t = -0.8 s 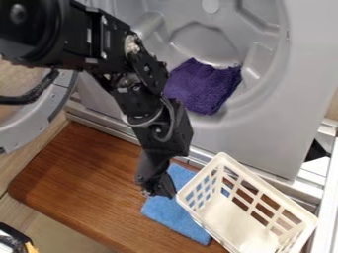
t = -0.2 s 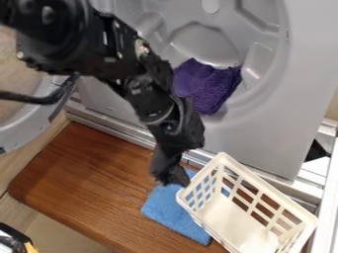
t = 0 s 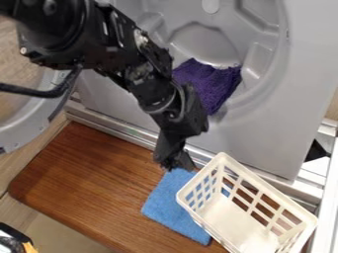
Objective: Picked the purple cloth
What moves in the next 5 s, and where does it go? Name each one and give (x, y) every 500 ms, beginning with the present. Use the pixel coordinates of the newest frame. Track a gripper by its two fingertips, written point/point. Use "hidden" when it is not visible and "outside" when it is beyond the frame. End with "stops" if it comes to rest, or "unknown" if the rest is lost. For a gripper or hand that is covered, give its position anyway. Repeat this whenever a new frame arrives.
purple cloth: (201, 87) (201, 87) (201, 87) (199, 87) (196, 92) (181, 105) (134, 126) (107, 146) (107, 160) (119, 169) (123, 175)
black robot gripper: (167, 169)/(191, 170) (166, 131)/(189, 131) (172, 118)/(192, 119) (173, 117)/(185, 119) (170, 122)/(175, 124) (148, 134)/(154, 137) (101, 161)/(108, 164) (77, 183)/(86, 186) (82, 195)/(91, 197) (95, 200)/(103, 202) (99, 200)/(112, 201)

